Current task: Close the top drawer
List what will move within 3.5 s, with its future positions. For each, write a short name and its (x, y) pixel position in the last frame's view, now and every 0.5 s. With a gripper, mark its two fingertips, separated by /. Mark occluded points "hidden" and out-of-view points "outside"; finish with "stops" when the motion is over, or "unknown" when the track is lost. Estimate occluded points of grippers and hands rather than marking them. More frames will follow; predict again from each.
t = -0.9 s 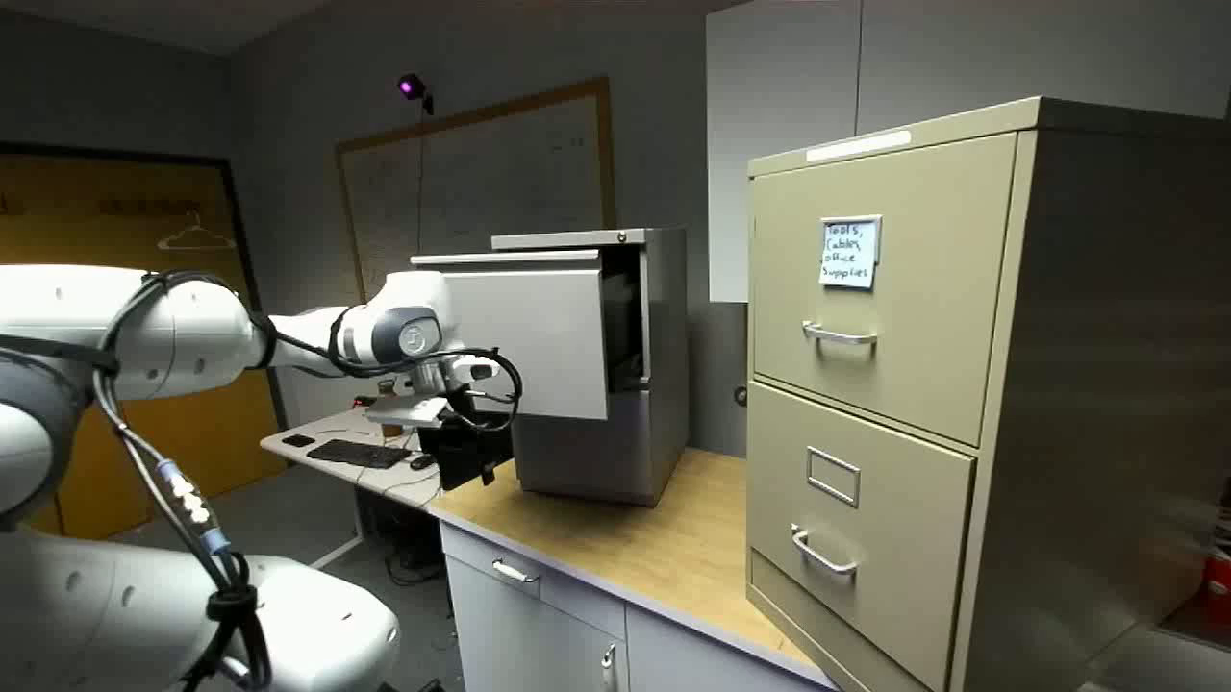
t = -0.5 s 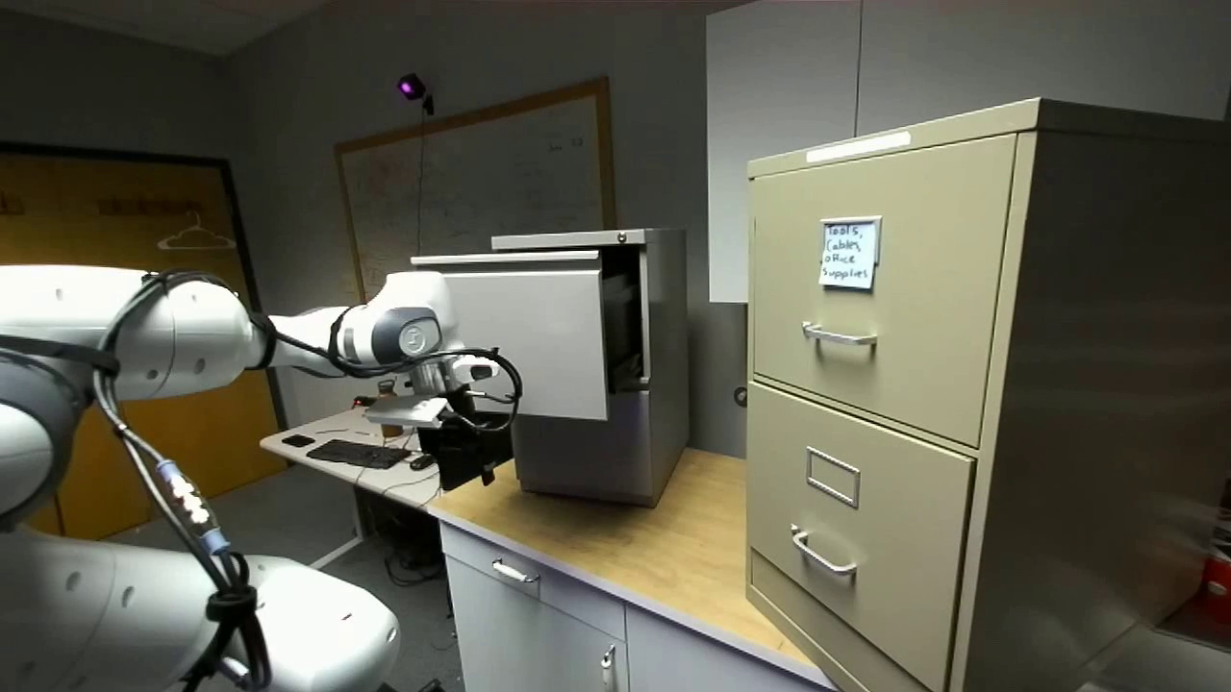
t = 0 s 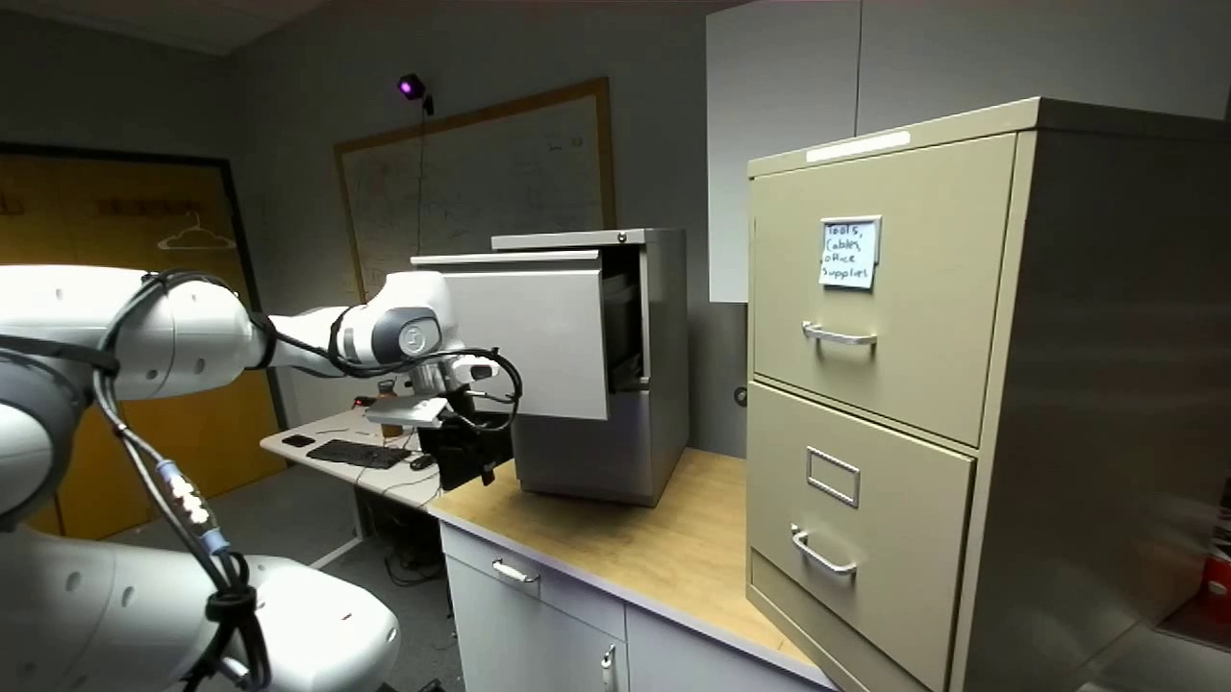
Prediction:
gray file cabinet drawer: (525, 334) (525, 334) (525, 334) (525, 334) (525, 334) (534, 329) (548, 325) (561, 319)
gripper: (490, 481)/(451, 475) (492, 478)/(453, 473) (505, 437)/(473, 436) (513, 371)/(504, 372) (524, 329)/(523, 329) (539, 318)/(539, 318) (559, 300)/(559, 300) (568, 294)/(568, 294)

